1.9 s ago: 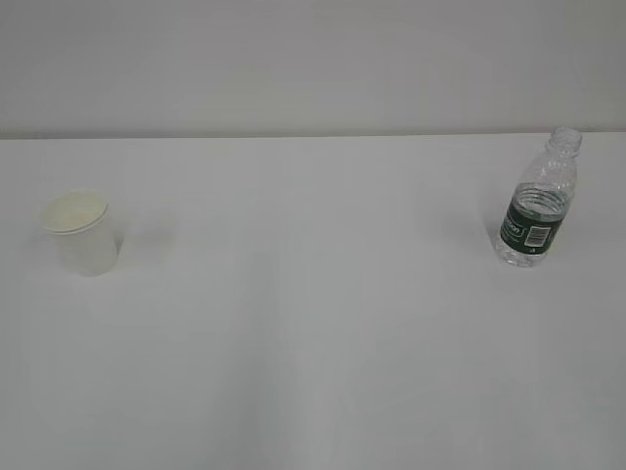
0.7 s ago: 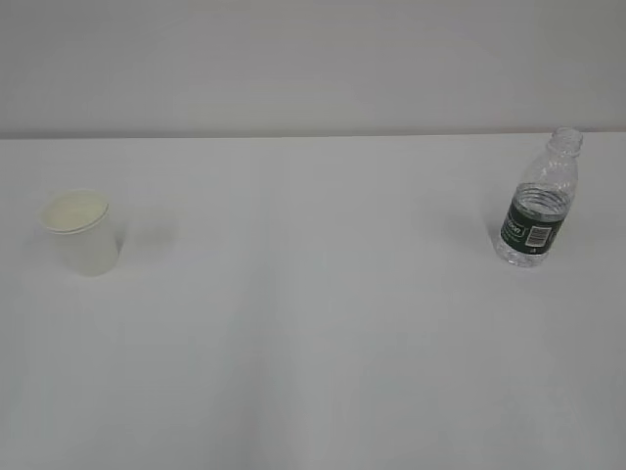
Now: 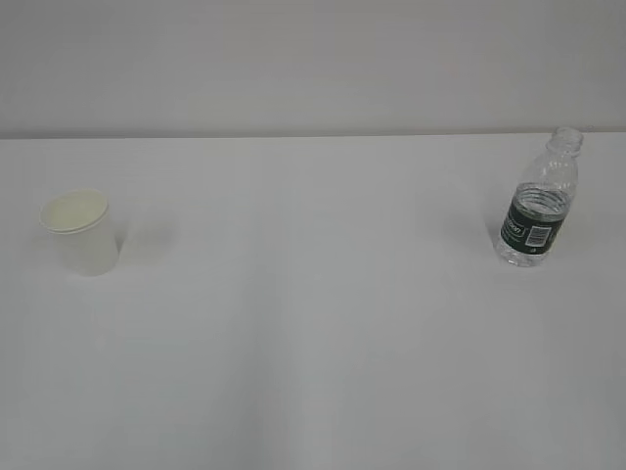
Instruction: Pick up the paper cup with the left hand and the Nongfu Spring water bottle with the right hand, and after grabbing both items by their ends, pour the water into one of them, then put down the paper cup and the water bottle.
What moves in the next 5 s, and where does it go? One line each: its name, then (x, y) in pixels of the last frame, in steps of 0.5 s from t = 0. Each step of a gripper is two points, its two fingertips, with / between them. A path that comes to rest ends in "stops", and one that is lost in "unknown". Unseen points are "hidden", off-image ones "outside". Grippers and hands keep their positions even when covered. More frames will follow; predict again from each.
robot's right gripper: outside outside outside outside outside outside outside outside outside outside (611, 230)/outside

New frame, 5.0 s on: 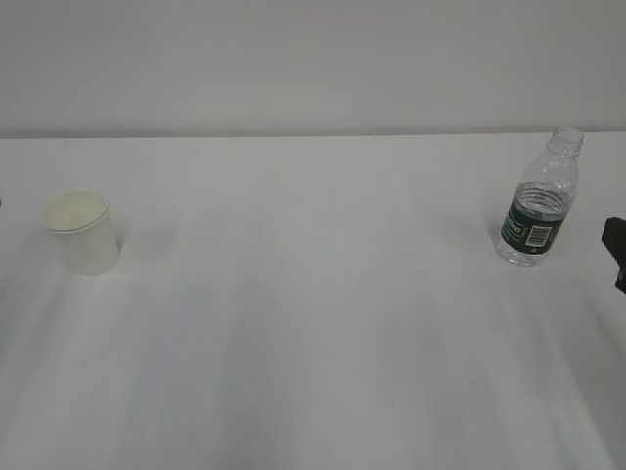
robot's left gripper: outside outside outside/(6, 289) outside/(38, 307) outside/(14, 298) outside/(30, 319) outside/(36, 324) outside/(44, 306) outside/(40, 304) stops
robot's right gripper: (608, 234)/outside (595, 256)/outside (575, 293)/outside (572, 318)/outside (575, 316)/outside (574, 316)/outside (570, 316)/(624, 309) (558, 297)/(613, 289) (550, 282)/(608, 275) (543, 277)/(602, 270) (545, 283)/(603, 277)

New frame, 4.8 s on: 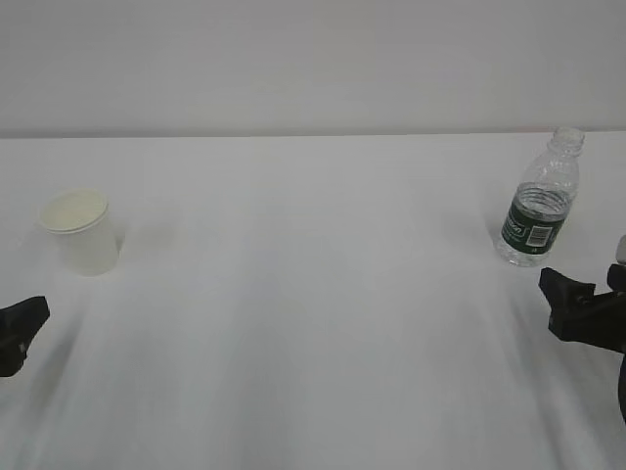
robot's left gripper: outside/(37, 303) outside/(42, 291) (14, 282)/(68, 278) (46, 268)/(97, 267) (43, 267)/(93, 266) (45, 268)/(94, 267) (46, 268)/(94, 267) stops
robot's right gripper: (544, 283)/(603, 277) (539, 283)/(601, 277) (532, 277)/(594, 273) (527, 263)/(588, 258) (513, 265)/(570, 260) (504, 247)/(560, 242) (500, 224)/(554, 219) (495, 232)/(548, 228) (495, 220)/(546, 216) (493, 220)/(542, 217) (490, 225)/(539, 222)

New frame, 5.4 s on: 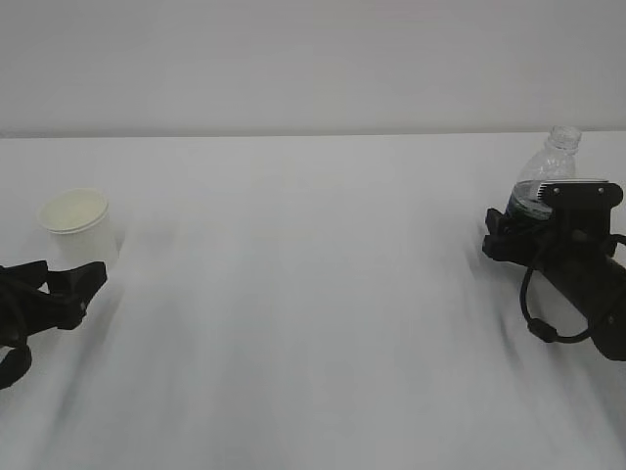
clear water bottle with green label: (538, 200) (538, 200) (538, 198) (538, 197) (533, 181) (525, 165) (515, 157) (501, 156) (491, 155) (487, 150) (488, 148)
robot's left gripper: (51, 268)/(98, 269) (51, 268)/(98, 269) (51, 268)/(98, 269) (51, 268)/(98, 269) (52, 268)/(97, 269) (52, 268)/(97, 269) (52, 268)/(97, 269) (52, 268)/(96, 269) (52, 268)/(96, 269) (43, 267)/(89, 268) (38, 286)/(88, 287)
robot's right gripper: (491, 222)/(538, 219) (492, 222)/(537, 219) (495, 220)/(534, 217) (495, 219)/(534, 216) (493, 201)/(532, 197) (480, 194)/(518, 185) (462, 192)/(498, 180) (446, 195)/(480, 179) (432, 200)/(462, 180) (427, 196)/(457, 175) (427, 197)/(456, 176)

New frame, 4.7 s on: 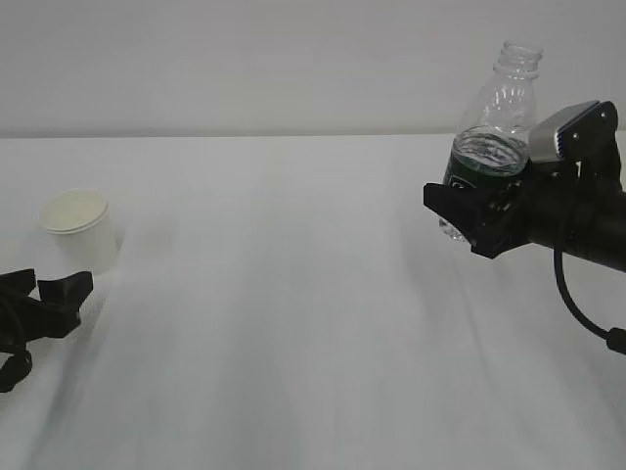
robot's left gripper: (39, 281)/(86, 282) (35, 278)/(91, 280) (48, 272)/(104, 274) (57, 258)/(112, 260) (59, 246)/(113, 247) (64, 220)/(116, 221) (67, 227)/(118, 228) (67, 229)/(117, 229) (67, 241)/(117, 241) stops

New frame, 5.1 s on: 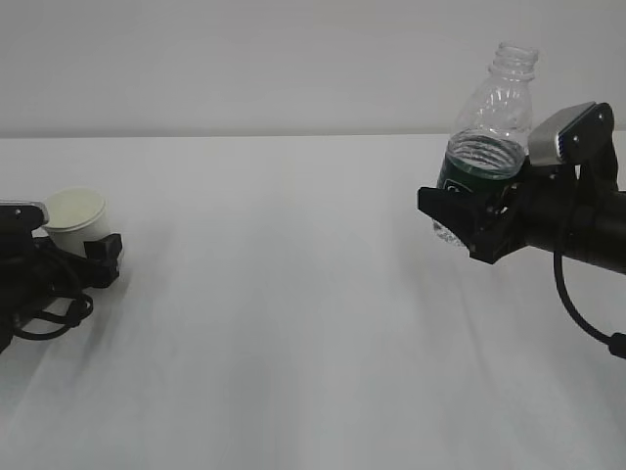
white paper cup: (81, 231) (82, 230) (99, 218) (116, 196) (130, 189) (147, 197) (167, 208) (196, 208) (247, 230) (278, 253) (289, 264)
clear water bottle with green label: (483, 150) (483, 150) (483, 151) (483, 152) (483, 153) (483, 155) (482, 159) (479, 164) (477, 169) (476, 168) (478, 159)
robot's left gripper: (68, 241)/(115, 241) (74, 241)/(117, 241) (93, 223)/(134, 227) (119, 206)/(156, 214) (136, 197)/(168, 206) (158, 209)/(186, 221) (182, 228)/(205, 245) (209, 205)/(230, 229) (268, 236)/(288, 266) (301, 261)/(320, 297) (308, 270)/(327, 306)
robot's right gripper: (422, 200)/(449, 178) (422, 200)/(449, 178) (422, 201)/(449, 178) (422, 202)/(450, 180) (422, 203)/(450, 180) (423, 205)/(451, 182) (423, 209)/(451, 186) (421, 215)/(448, 192) (419, 222)/(444, 198) (417, 228)/(442, 203) (415, 229)/(439, 203)

